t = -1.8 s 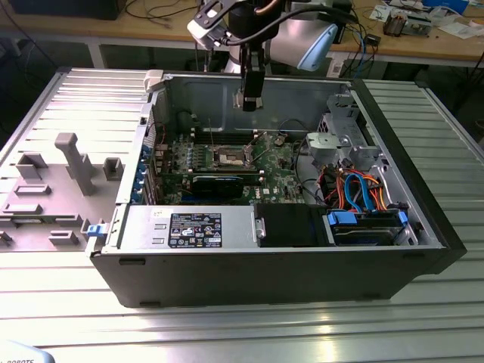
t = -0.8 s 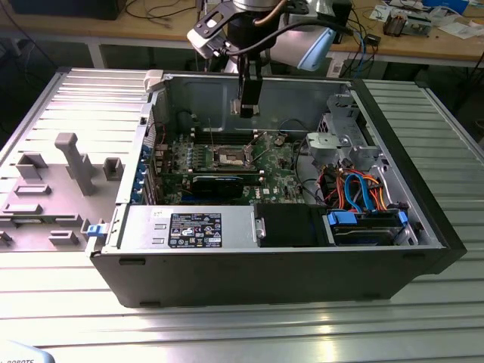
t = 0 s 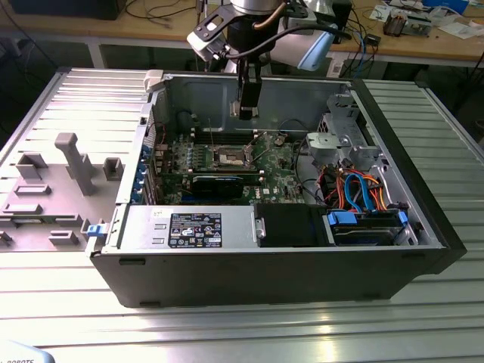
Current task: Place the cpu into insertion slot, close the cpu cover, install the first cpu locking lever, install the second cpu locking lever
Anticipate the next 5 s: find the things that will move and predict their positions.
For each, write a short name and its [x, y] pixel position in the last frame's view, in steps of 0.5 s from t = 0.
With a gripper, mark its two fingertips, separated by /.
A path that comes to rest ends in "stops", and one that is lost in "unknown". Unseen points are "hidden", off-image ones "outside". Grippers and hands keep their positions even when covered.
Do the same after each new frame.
silver CPU chip: [244, 110] [244, 111] [244, 113] [244, 114] [243, 118] [242, 122] [242, 125] [241, 129] [240, 132] [239, 135] [237, 138]
gripper: [245, 119]/[243, 104] [245, 119]/[243, 104] [245, 120]/[243, 105] [244, 124]/[243, 109] [243, 126]/[242, 112] [243, 132]/[242, 117] [242, 134]/[241, 120] [242, 135]/[241, 120] [240, 142]/[239, 127] [239, 145]/[238, 130] [238, 147]/[237, 132]

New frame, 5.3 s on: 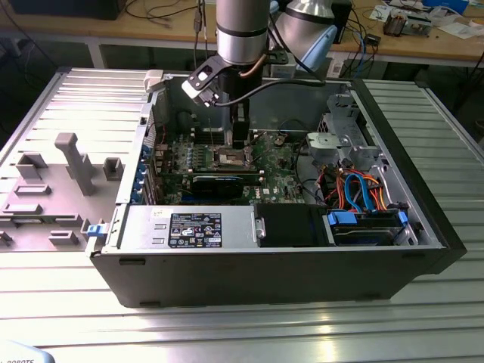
silver CPU chip: [237, 139] [237, 139] [237, 140] [236, 145] [235, 147] [235, 147] [235, 148] [234, 150] [232, 151] stops
gripper: [238, 147]/[237, 133] [238, 147]/[237, 133] [238, 149]/[237, 135] [237, 154]/[236, 139] [236, 155]/[235, 140] [236, 155]/[235, 140] [236, 156]/[235, 142] [235, 157]/[234, 143] [233, 159]/[232, 145] stops

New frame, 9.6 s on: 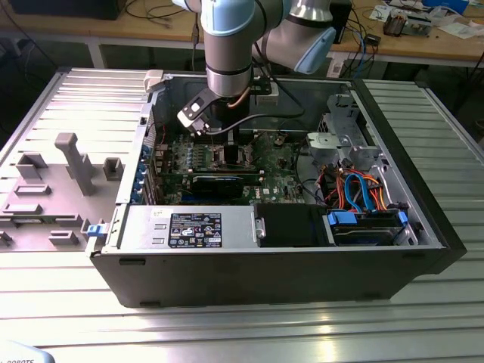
gripper: [231, 166]/[231, 149] [231, 166]/[231, 149] [231, 164]/[231, 147] [231, 161]/[231, 145] [230, 157]/[230, 144] [230, 152]/[230, 149] stops

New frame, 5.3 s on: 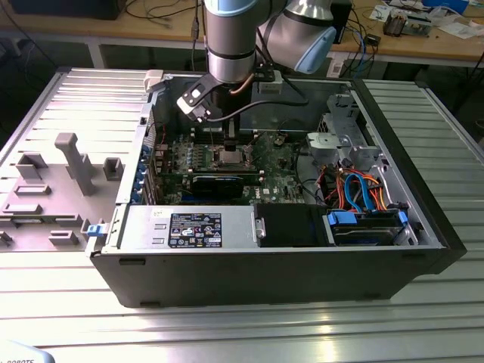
gripper: [230, 150]/[230, 149] [230, 148]/[230, 147] [230, 147]/[230, 147] [230, 147]/[230, 147] [230, 146]/[230, 145] [231, 144]/[231, 143] [231, 142]/[231, 142] [231, 141]/[231, 141] [232, 139]/[232, 139] [232, 136]/[232, 135] [232, 133]/[232, 133]

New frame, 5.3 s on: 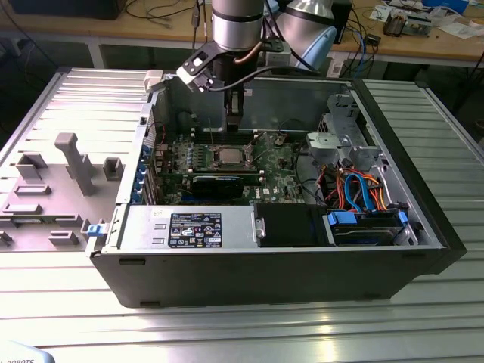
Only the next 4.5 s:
gripper: [232, 131]/[232, 131] [232, 129]/[232, 129] [232, 129]/[232, 128] [233, 129]/[233, 128] [235, 129]/[235, 128] [237, 129]/[237, 129] [238, 129]/[238, 129] [239, 129]/[239, 129] [241, 129]/[241, 129] [247, 129]/[247, 129]

